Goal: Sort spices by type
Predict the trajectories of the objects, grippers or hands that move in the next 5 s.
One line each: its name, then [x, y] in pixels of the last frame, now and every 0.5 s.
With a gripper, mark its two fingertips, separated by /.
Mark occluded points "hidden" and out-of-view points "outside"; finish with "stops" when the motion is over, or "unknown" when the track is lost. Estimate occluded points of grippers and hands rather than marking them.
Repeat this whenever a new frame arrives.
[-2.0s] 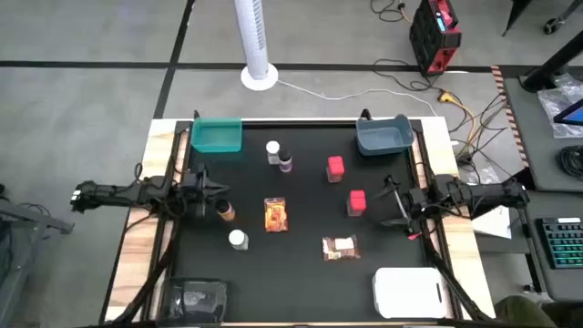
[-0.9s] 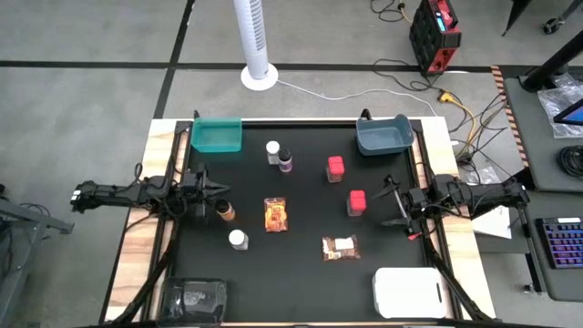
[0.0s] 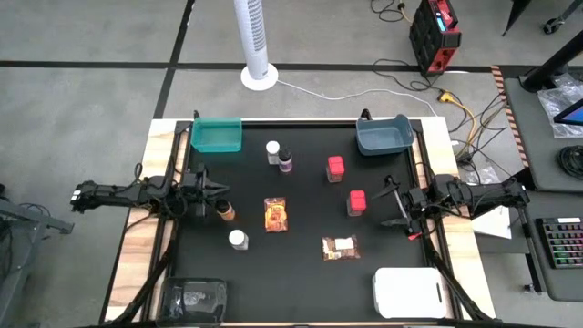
left gripper: [230, 188]/[229, 189] [230, 188]/[229, 189] [230, 188]/[229, 189] [230, 188]/[230, 189] [230, 188]/[230, 189] [226, 183]/[225, 185] [218, 176]/[217, 178] [222, 176]/[221, 178] [233, 175]/[232, 177] [247, 174]/[246, 175] [251, 172]/[250, 173]
right gripper: [372, 198]/[381, 223] [372, 198]/[381, 223] [372, 198]/[381, 223] [372, 198]/[381, 223] [372, 198]/[381, 223] [372, 199]/[384, 222] [367, 182]/[375, 206] [357, 168]/[359, 192] [353, 164]/[357, 189] [340, 161]/[345, 186] [329, 156]/[334, 183]

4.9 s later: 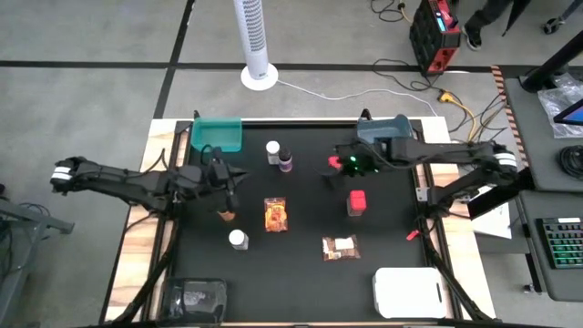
red-capped spice jar: [335, 169] [335, 169] [335, 169] [336, 169] [334, 164] [336, 156] [357, 141] [379, 126] [372, 132] stops
right gripper: [329, 157]/[333, 184] [331, 155]/[335, 181] [332, 156]/[336, 180] [334, 160]/[337, 176] [332, 156]/[335, 170] [335, 148]/[337, 162] [359, 133]/[357, 147] [382, 118]/[376, 131] [375, 125]/[369, 138] [375, 126]/[367, 139] [377, 121]/[363, 142]

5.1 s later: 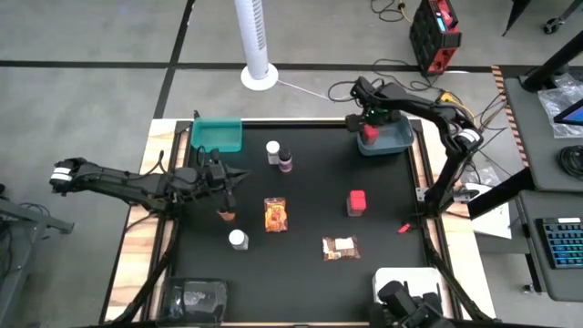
brown spice bottle with black cap: [225, 210] [225, 210] [225, 210] hidden [225, 210] [225, 210] [225, 210] [226, 209] [227, 207] [226, 219] [219, 255]
left gripper: [251, 171]/[251, 173] [251, 171]/[251, 173] [251, 180]/[249, 184] [240, 199]/[231, 218] [226, 200]/[213, 228] [229, 200]/[213, 229] [230, 200]/[213, 230] [231, 200]/[215, 227] [232, 200]/[223, 217] [231, 214]/[224, 227] [223, 248]/[215, 263]
right gripper: [378, 120]/[362, 142] [376, 119]/[359, 140] [355, 164]/[352, 191] [352, 171]/[357, 200] [352, 176]/[358, 204] [351, 176]/[357, 204] [351, 176]/[357, 204] [351, 176]/[357, 204] [351, 176]/[357, 204] [350, 177]/[357, 205] [349, 181]/[357, 208]

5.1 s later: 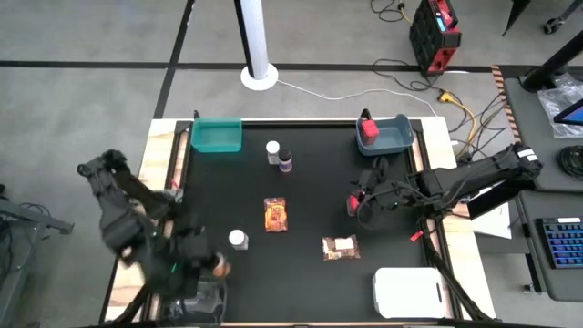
brown spice bottle with black cap: [217, 265] [194, 291] [179, 307] [184, 298] [201, 297] stops
left gripper: [220, 258]/[212, 272] [199, 283]/[190, 297] [184, 299]/[174, 313] [189, 291]/[180, 305] [205, 289]/[198, 304] [210, 289]/[203, 304] [210, 286]/[202, 301] [209, 285]/[201, 300] [209, 286]/[200, 301] [209, 286]/[200, 301] [210, 284]/[197, 304]
right gripper: [349, 182]/[357, 209] [346, 195]/[353, 215] [342, 205]/[349, 220] [338, 209]/[343, 219] stops

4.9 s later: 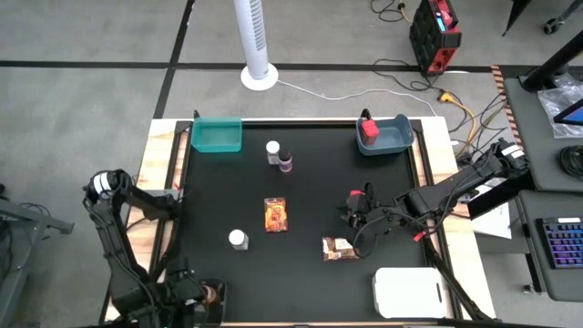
orange spice packet: [275, 214] [275, 214] [275, 214] [275, 214] [275, 214] [275, 214] [275, 214] [278, 216] [281, 218] [284, 220] [286, 221]
left gripper: [210, 286]/[200, 302] [210, 278]/[191, 309] [216, 273]/[195, 304] [224, 234]/[197, 261] [223, 211]/[199, 242] [225, 211]/[200, 243] [227, 211]/[202, 243] [237, 210]/[216, 242] [249, 210]/[234, 241] [262, 210]/[252, 239] [274, 213]/[270, 221]
right gripper: [336, 208]/[342, 218] [336, 208]/[342, 218] [329, 208]/[334, 220] [318, 198]/[320, 218] [299, 199]/[303, 222] [289, 205]/[292, 225] [279, 210]/[281, 227] [281, 215]/[283, 228] [287, 220]/[288, 228] [292, 225]/[293, 229] [293, 225]/[294, 228]

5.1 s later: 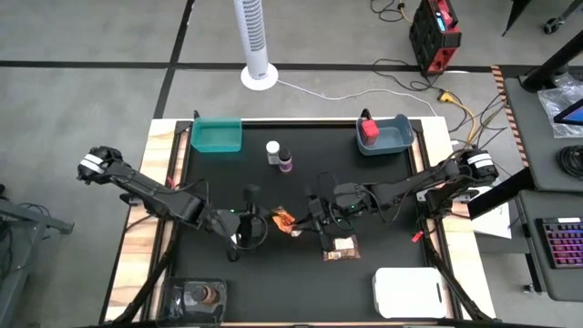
orange spice packet: [286, 221] [281, 209] [256, 168] [233, 138] hidden hidden hidden hidden [220, 138] stops
left gripper: [276, 213]/[274, 217] [271, 199]/[271, 201] [247, 165]/[247, 167] [222, 135]/[222, 138] [214, 133]/[215, 136] [215, 134]/[216, 137] [216, 135]/[218, 138] [216, 131]/[222, 142] [216, 127]/[227, 146] [223, 148]/[228, 173] [230, 184]/[224, 212]
right gripper: [293, 225]/[294, 228] [291, 204]/[293, 221] [300, 193]/[304, 216] [302, 195]/[306, 217] [302, 196]/[306, 218] [302, 196]/[306, 218] [302, 197]/[306, 218] [302, 197]/[306, 218] [302, 197]/[307, 218] [304, 198]/[309, 220] [308, 201]/[313, 223]

